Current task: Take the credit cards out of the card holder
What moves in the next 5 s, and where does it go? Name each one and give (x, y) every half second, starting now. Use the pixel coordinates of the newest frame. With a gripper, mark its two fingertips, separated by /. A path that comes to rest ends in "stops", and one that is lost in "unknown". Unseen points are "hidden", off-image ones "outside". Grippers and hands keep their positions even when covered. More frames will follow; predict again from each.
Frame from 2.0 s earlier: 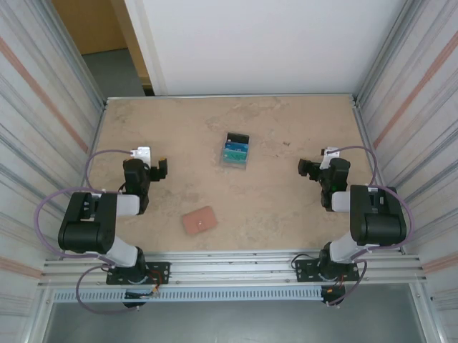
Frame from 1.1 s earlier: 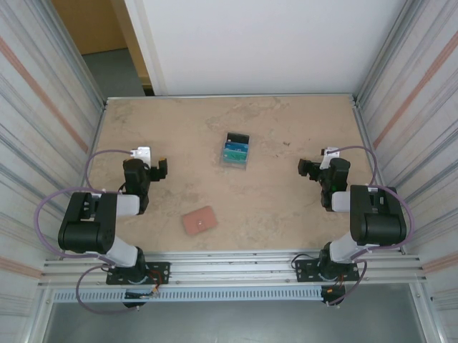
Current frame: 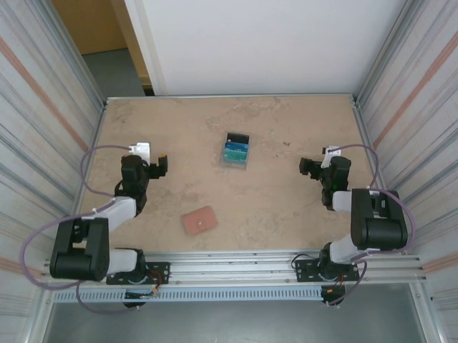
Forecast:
pink card holder: (200, 220) (200, 220) (200, 220) (200, 220) (200, 220) (197, 219) (194, 217) (196, 211) (207, 194) (215, 184) (217, 183)
robot's left gripper: (135, 154)/(161, 154) (157, 160)/(183, 164) (188, 193)/(212, 205) (190, 212)/(211, 227) (188, 213)/(208, 229) (184, 211)/(206, 222) (184, 214)/(204, 220) (186, 208)/(206, 212) (196, 196)/(214, 200) (208, 184)/(225, 192) (211, 179)/(228, 188)
robot's right gripper: (307, 157)/(330, 159) (311, 147)/(336, 152) (318, 149)/(344, 158) (327, 151)/(353, 161) (329, 152)/(356, 163) (327, 152)/(354, 163) (321, 154)/(348, 163) (303, 156)/(328, 164) (275, 156)/(298, 163) (231, 164)/(246, 166) (220, 172)/(231, 172)

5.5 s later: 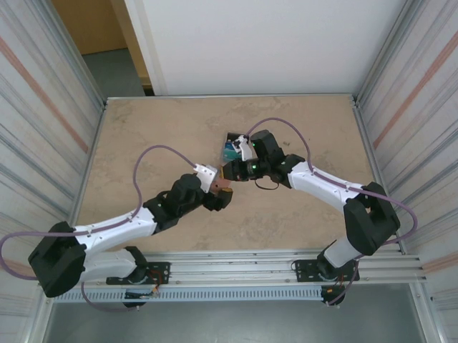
pink card holder: (220, 182) (234, 172) (237, 174) (234, 178) (233, 181) (232, 182) (232, 182) (223, 174) (218, 168) (213, 162) (213, 162)
robot's left gripper: (211, 178)/(230, 189) (204, 168)/(224, 183) (211, 174)/(221, 188) (225, 187)/(228, 197) (222, 183)/(228, 204) (227, 185)/(230, 193) (228, 187)/(230, 190) (221, 180)/(223, 182) (214, 170)/(216, 171) stops
robot's right gripper: (220, 173)/(222, 173) (239, 159)/(242, 159) (239, 166)/(240, 164) (236, 165)/(236, 163) (234, 170)/(234, 168) (232, 172)/(233, 170) (233, 171)/(233, 169) (234, 166)/(244, 158) (222, 159)/(231, 157) (215, 157)/(224, 156) (211, 159)/(218, 158)

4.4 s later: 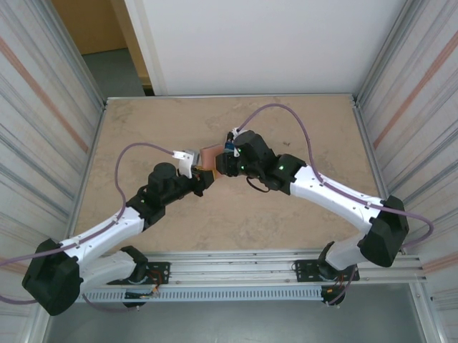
robot's right gripper: (217, 159)/(226, 157) (211, 159)/(218, 158) (211, 159)/(219, 159) (215, 159)/(216, 159) (216, 159)/(216, 159) (217, 160)/(218, 160) (219, 160)/(219, 160) (224, 161)/(228, 160) (214, 161)/(225, 159) (208, 159)/(221, 157) (214, 158)/(216, 158)

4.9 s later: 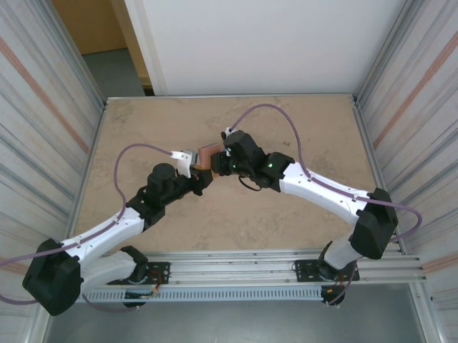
pink card holder: (211, 161) (210, 161) (208, 160) (209, 164) (211, 165) (211, 165) (212, 163) (211, 162) (211, 166) (213, 170) (217, 164)
robot's left gripper: (211, 168)/(214, 169) (210, 168)/(213, 169) (209, 167)/(211, 168) (206, 170)/(208, 171) (210, 174)/(212, 175) (212, 172)/(213, 174) (212, 170)/(213, 172) (212, 170)/(213, 171) (213, 169)/(216, 173) (216, 169)/(224, 176) (218, 168)/(228, 173)
robot's right gripper: (212, 158)/(219, 158) (215, 158)/(215, 158) (227, 162)/(233, 161) (222, 163)/(237, 159) (220, 164)/(228, 159) (227, 163)/(231, 159) (225, 165)/(227, 161) (222, 164)/(223, 162) (222, 166)/(222, 166) (225, 167)/(226, 167) (227, 164)/(228, 164)

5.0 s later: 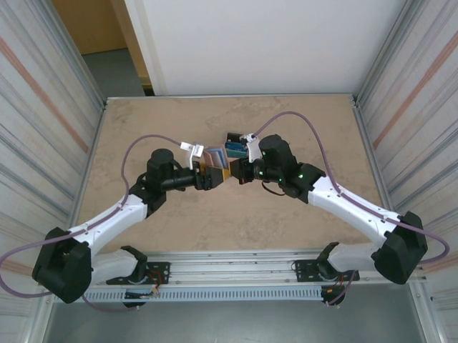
pink card holder: (217, 164) (219, 162) (221, 162) (222, 164) (222, 165) (222, 165) (222, 166) (224, 165) (228, 163) (231, 162) (233, 162)
robot's left gripper: (218, 168)/(229, 172) (217, 170)/(225, 173) (220, 173)/(221, 173) (220, 173)/(220, 173) (221, 176)/(221, 176) (222, 176)/(222, 176) (222, 175)/(222, 175) (222, 175)/(222, 176) stops
robot's right gripper: (228, 164)/(229, 163) (233, 161)/(234, 161) (234, 161)/(235, 161) (224, 170)/(237, 163) (223, 175)/(234, 166) (223, 174)/(231, 167) (223, 171)/(235, 161) (225, 169)/(237, 160) (228, 165)/(242, 156) (238, 165)/(252, 155) (239, 164)/(251, 156)

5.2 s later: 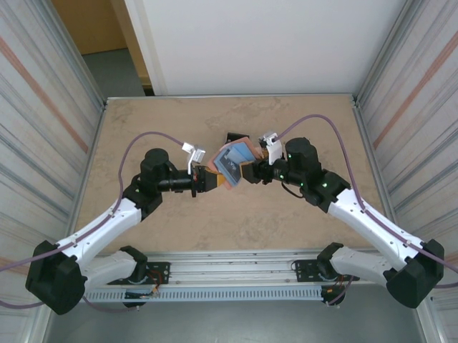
robot's right gripper: (240, 163)/(252, 155) (245, 158)/(255, 151) (239, 165)/(249, 154) (231, 175)/(244, 163) (230, 176)/(242, 163) (231, 173)/(244, 160) (231, 174)/(243, 160) (230, 174)/(242, 162) (231, 171)/(240, 163) (235, 170)/(245, 159) (233, 170)/(243, 159)

